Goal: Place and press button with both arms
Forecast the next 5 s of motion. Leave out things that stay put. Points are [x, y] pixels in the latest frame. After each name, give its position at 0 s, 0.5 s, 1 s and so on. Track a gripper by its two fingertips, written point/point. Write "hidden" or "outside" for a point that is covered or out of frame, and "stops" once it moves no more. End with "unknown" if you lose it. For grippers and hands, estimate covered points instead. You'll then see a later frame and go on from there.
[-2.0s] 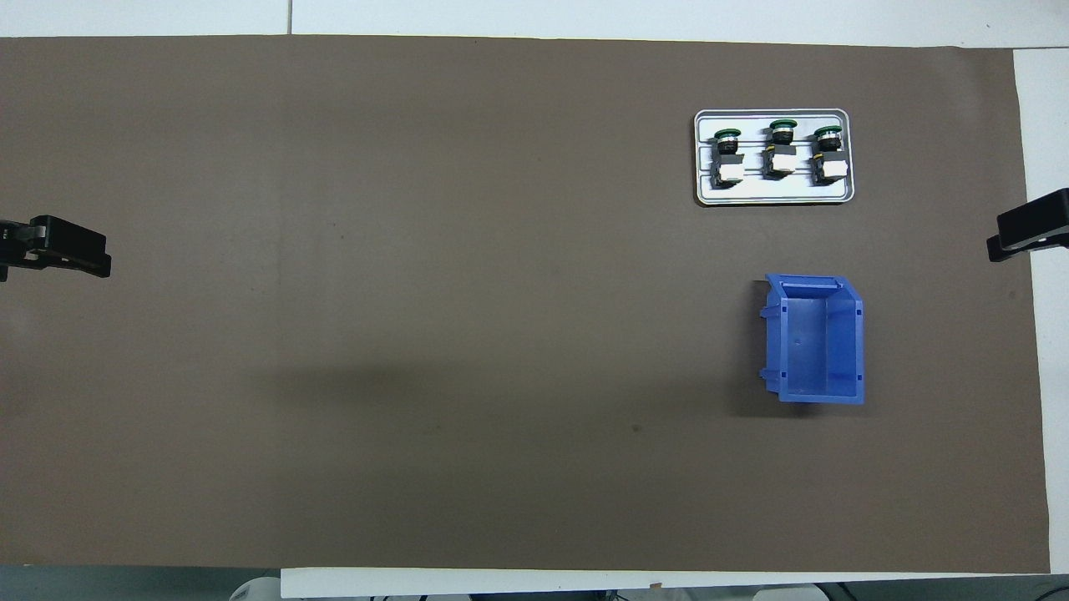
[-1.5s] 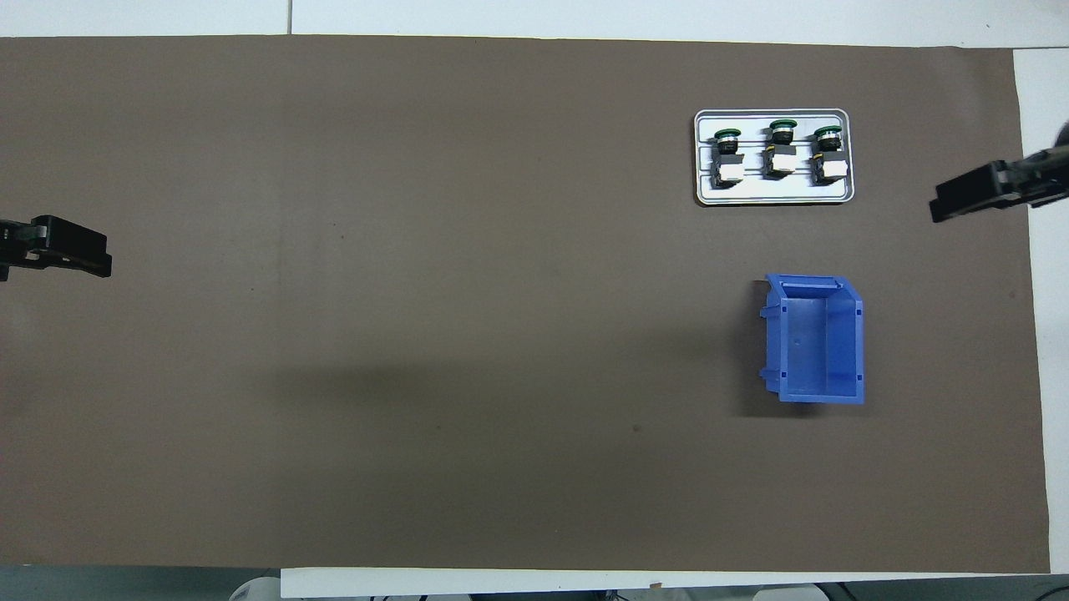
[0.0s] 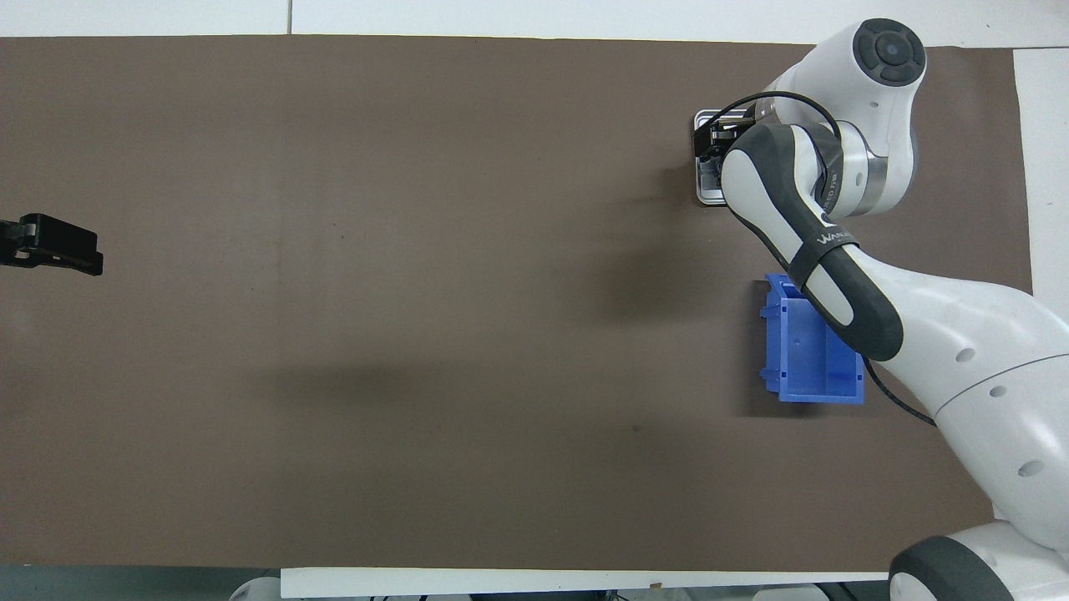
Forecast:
robot's left gripper: [88, 264]/outside [73, 263]/outside [71, 263]/outside [70, 263]/outside [68, 263]/outside [68, 263]/outside [68, 263]/outside [66, 264]/outside [65, 264]/outside [66, 264]/outside [98, 257]/[2, 283]
robot's right gripper: [753, 152]/[703, 155] [741, 164]/[707, 166] [730, 161]/[705, 161] [580, 233]/[556, 219] [512, 287]/[496, 265] [518, 301]/[504, 279] [523, 283]/[516, 257] [518, 285]/[515, 261] [518, 292]/[511, 250] [575, 257]/[552, 197] [807, 214]/[742, 173]

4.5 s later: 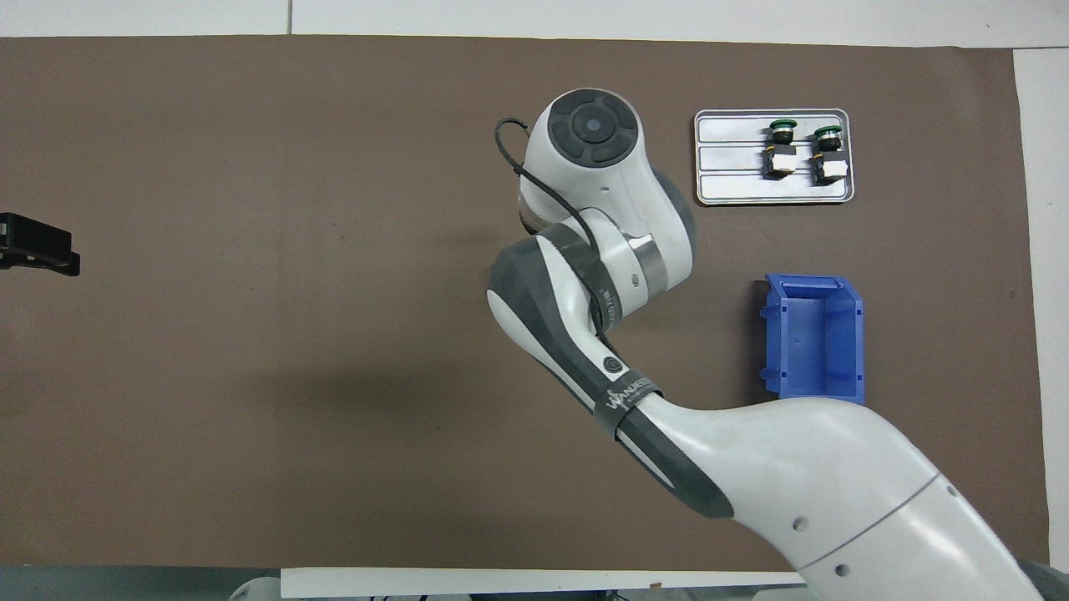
robot's left gripper: [65, 264]/outside [91, 258]/outside [162, 246]/[77, 288] [242, 226]/[179, 285] [369, 213]/[340, 279] [463, 221]/[448, 282] [509, 225]/[503, 283] [523, 237]/[522, 293] [531, 238]/[530, 289] [530, 253]/[530, 278] [530, 253]/[530, 273]
robot's right gripper: [563, 261]/[542, 201] [788, 215]/[726, 171] [1002, 210]/[916, 190] [1055, 249]/[959, 238] stops

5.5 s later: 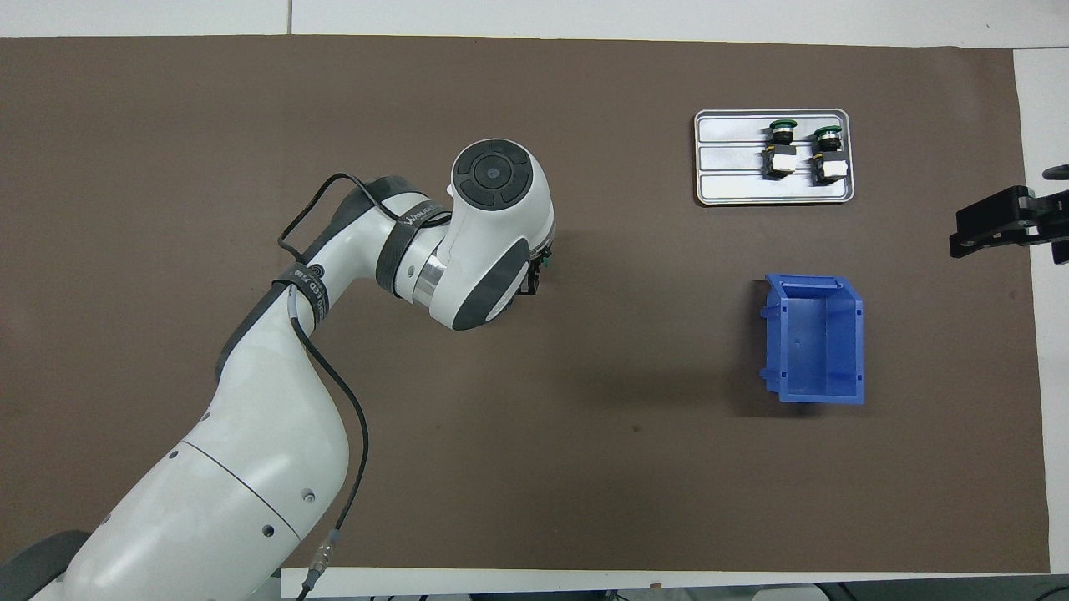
green push button: [524, 264] [501, 263] [478, 262] [461, 263] [454, 265] [444, 270] [440, 273] stops
robot's left gripper: [531, 245]/[530, 266] [483, 234]/[481, 257] [474, 249]/[473, 272] [469, 249]/[469, 273] [460, 249]/[462, 273] [440, 258]/[444, 281] stops

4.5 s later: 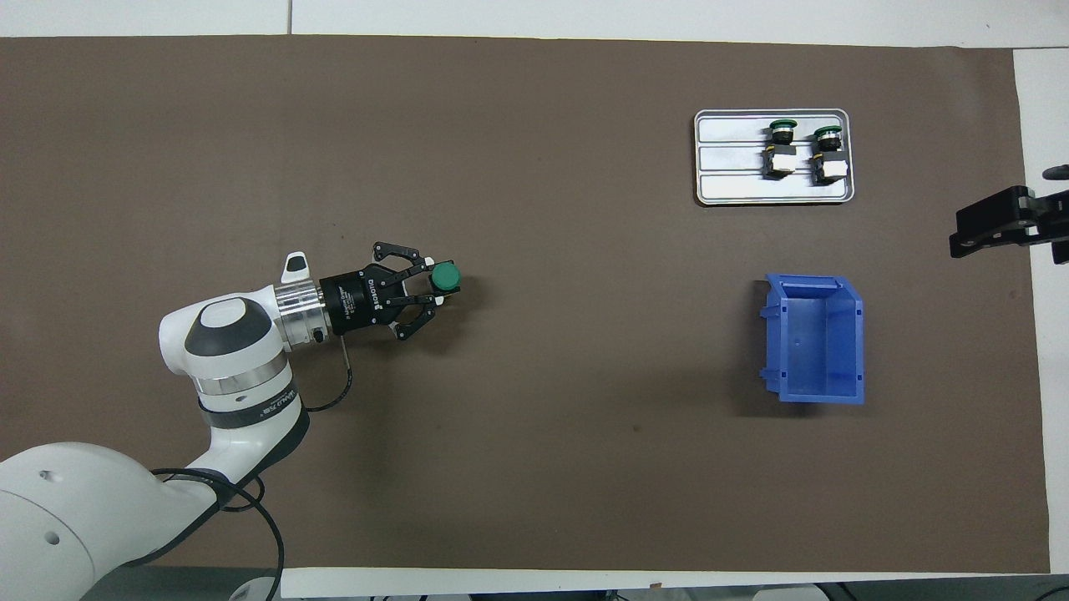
robot's left gripper: [447, 261]/[453, 282] [447, 261]/[452, 282] [438, 250]/[450, 294] [430, 243]/[447, 301] [415, 222]/[436, 282] [409, 211]/[427, 277] [380, 205]/[383, 274] [346, 193]/[324, 259] [375, 209]/[324, 256] [416, 246]/[396, 258] [423, 272]/[422, 272]

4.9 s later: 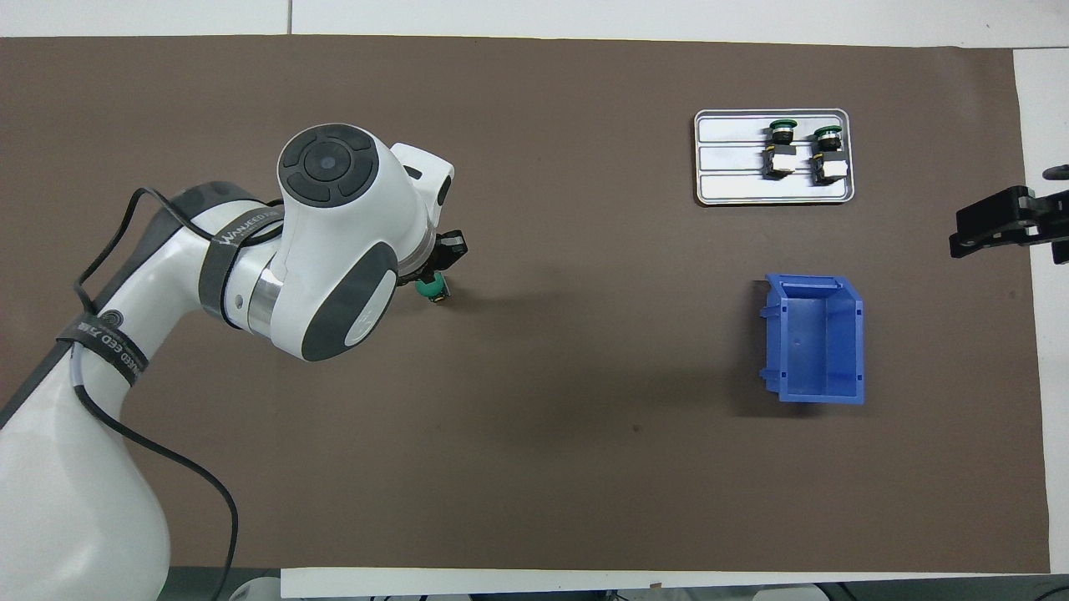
robot's left gripper: [425, 273]/[425, 273] [425, 276]/[425, 276] [426, 276]/[425, 276] [426, 276]/[426, 276] [426, 276]/[426, 277] [412, 254]/[396, 262] [310, 220]/[244, 248] [162, 247]/[83, 267] [90, 261]/outside [71, 270]/outside [71, 271]/outside
robot's right gripper: [1054, 252]/[958, 246] [1054, 252]/[958, 246] [1054, 252]/[958, 246] [1054, 252]/[958, 246] [1054, 252]/[958, 246] [1054, 252]/[958, 246] [1046, 259]/[950, 257] [836, 228]/[750, 241] [513, 237]/[437, 239] [456, 262]/[392, 270] [459, 282]/[400, 292]

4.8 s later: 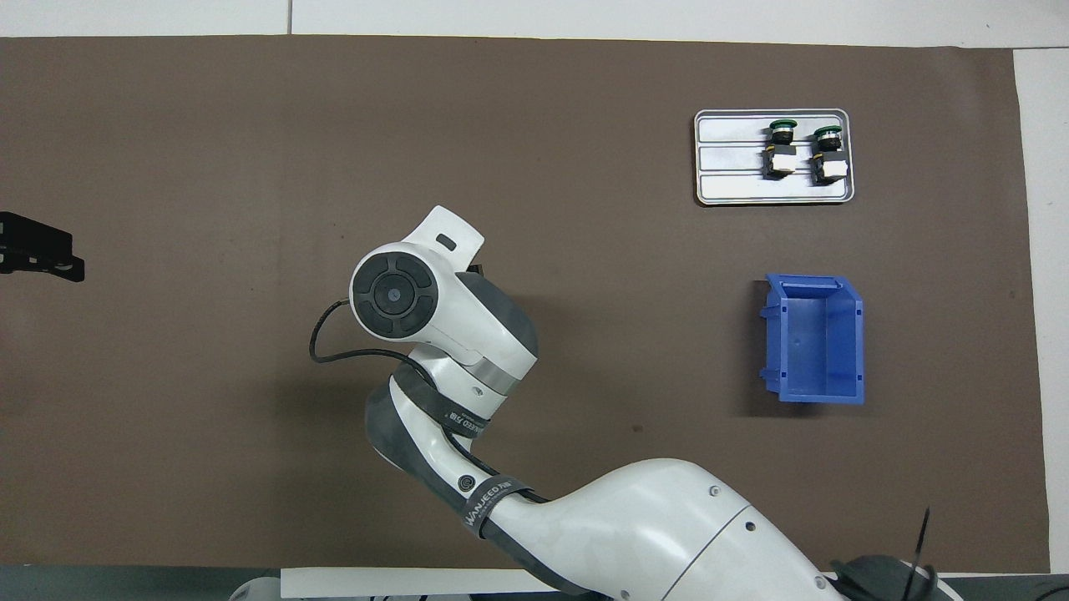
green push button: hidden hidden hidden hidden [845, 284] [838, 290] [828, 299] [817, 309] stops
robot's right gripper: [460, 275]/[400, 286] [459, 280]/[408, 292] [456, 273]/[434, 278] [596, 225]/[571, 229] [799, 280]/[773, 287] [852, 307]/[827, 307] [825, 317]/[802, 318] [841, 315]/[790, 318] [905, 296]/[835, 302] outside/[1005, 277] outside/[1014, 251]

